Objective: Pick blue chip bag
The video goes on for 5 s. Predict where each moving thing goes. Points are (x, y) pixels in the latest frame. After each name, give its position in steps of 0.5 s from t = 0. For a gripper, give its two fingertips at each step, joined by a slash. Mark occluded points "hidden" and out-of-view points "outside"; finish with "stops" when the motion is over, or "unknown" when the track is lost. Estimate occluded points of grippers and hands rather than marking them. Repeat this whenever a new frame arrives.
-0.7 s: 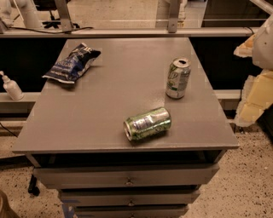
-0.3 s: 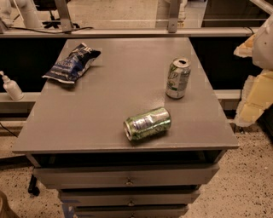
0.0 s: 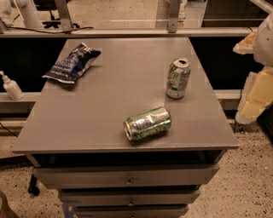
robot gripper: (241, 120)/(235, 50) (216, 104)/(209, 36) (185, 96)/(181, 28) (159, 92)/(159, 23) (148, 89)/(150, 20) (136, 86)/(142, 18) (119, 84)/(128, 19) (102, 82)/(112, 24) (88, 81)/(99, 31) (76, 81)/(89, 36) (70, 82)/(83, 40)

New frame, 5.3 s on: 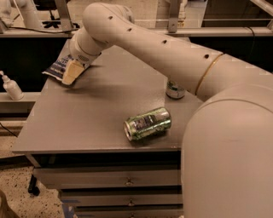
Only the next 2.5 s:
blue chip bag: (73, 64) (73, 62) (72, 64) (71, 65) (71, 54) (71, 44)
robot gripper: (66, 83)/(79, 42) (65, 76)/(74, 49) (67, 67)/(71, 58) (66, 65)/(69, 58) (66, 52)/(68, 46) (66, 42)/(69, 35)

